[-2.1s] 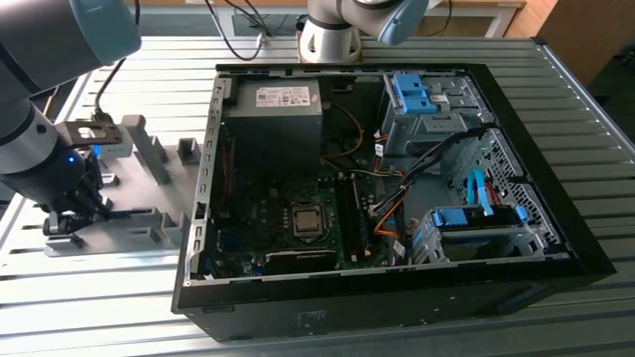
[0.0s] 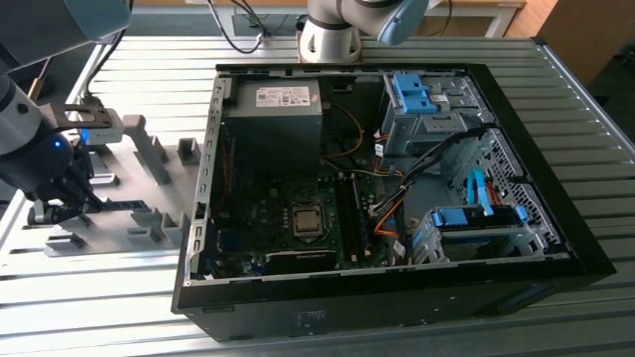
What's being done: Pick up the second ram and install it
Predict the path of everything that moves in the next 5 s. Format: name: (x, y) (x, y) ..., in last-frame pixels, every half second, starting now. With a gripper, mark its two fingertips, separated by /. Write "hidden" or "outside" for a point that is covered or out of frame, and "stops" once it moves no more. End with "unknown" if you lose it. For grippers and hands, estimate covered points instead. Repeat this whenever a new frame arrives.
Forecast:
RAM stick: (100, 207) (100, 207) (100, 207) (99, 206) (97, 204) (96, 203) (95, 202) (94, 202) (93, 201) stops

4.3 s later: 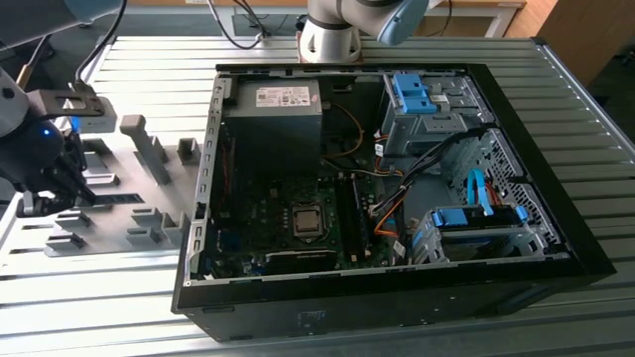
RAM stick: (92, 200) (91, 199) (90, 197) (89, 196) (87, 194) (86, 193) (85, 191) (84, 190) stops
gripper: (86, 202)/(85, 204) (84, 200)/(83, 202) (83, 199)/(82, 201) (81, 197)/(81, 200) (80, 196)/(79, 198) (78, 194)/(78, 197) (77, 193)/(76, 195) (76, 192)/(75, 194) stops

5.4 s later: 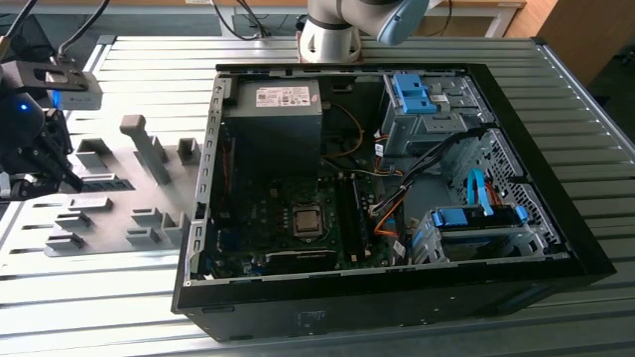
RAM stick: (80, 186) (80, 186) (79, 184) (77, 182) (76, 181) (75, 180) (74, 179) (73, 178) stops
gripper: (73, 188)/(72, 191) (72, 187)/(71, 190) (71, 186)/(70, 189) (69, 185)/(68, 187) (68, 184)/(67, 186) (67, 182)/(66, 185) (65, 181)/(64, 183) (64, 180)/(63, 182) stops

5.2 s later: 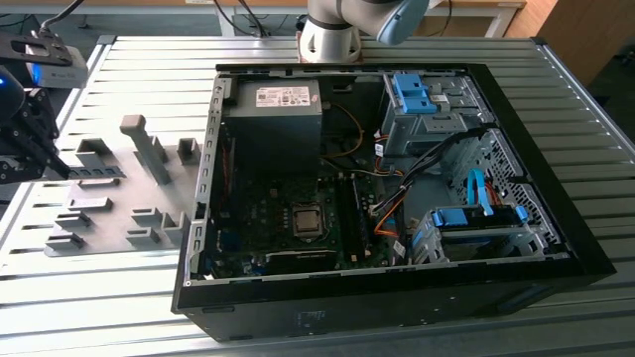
RAM stick: (69, 174) (68, 172) (67, 171) (66, 170) (65, 169) (64, 167) (63, 165) (62, 163) (60, 162) (58, 160) (56, 157)
gripper: (60, 176)/(59, 178) (59, 174)/(58, 177) (58, 173)/(57, 176) (57, 172)/(56, 175) (55, 171)/(54, 173) (54, 170)/(53, 172) (53, 168)/(52, 171) (51, 167)/(50, 169) (50, 165)/(49, 168) (48, 163)/(47, 166) (46, 161)/(45, 164)

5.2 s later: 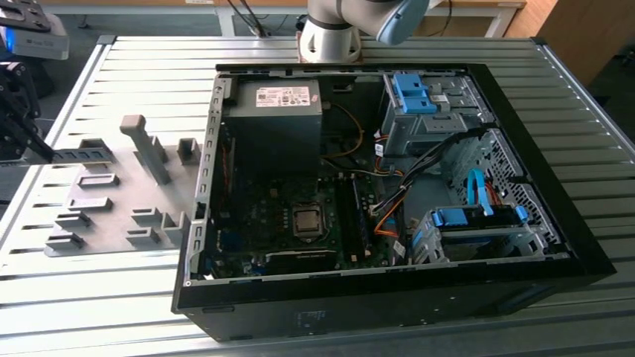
RAM stick: (56, 156) (53, 153) (51, 151) (48, 148) (44, 144) (40, 140) (37, 135) (33, 131) (30, 126) (26, 122) (24, 119)
gripper: (45, 160)/(43, 163) (42, 158)/(41, 160) (40, 155)/(39, 158) (37, 152)/(35, 155) (33, 148)/(31, 151) (29, 144)/(27, 147) (25, 140)/(23, 143) (21, 136)/(19, 139) (17, 132)/(16, 135) (13, 128)/(11, 131) (8, 122)/(6, 125)

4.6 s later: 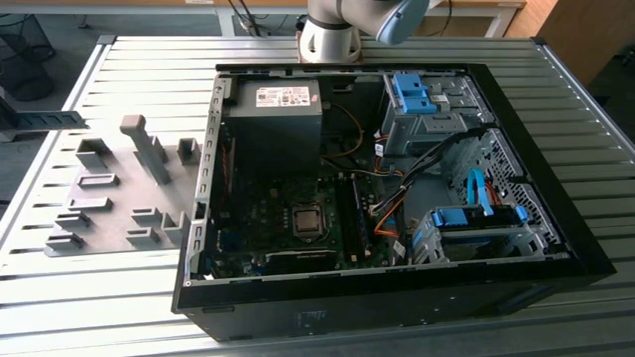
RAM stick: (26, 121) (24, 119) (22, 116) (21, 114) (21, 113) (24, 113) (27, 113) (30, 113) (34, 113) (38, 113) (41, 113)
gripper: (12, 127)/(10, 130) (6, 121)/(5, 124) (3, 118)/(2, 121) (3, 118)/(2, 121) (3, 118)/(2, 120) (7, 118)/(5, 120) (11, 118)/(9, 120) (15, 118)/(13, 120) (19, 117)/(17, 120) (23, 117)/(21, 120) (26, 117)/(25, 120)

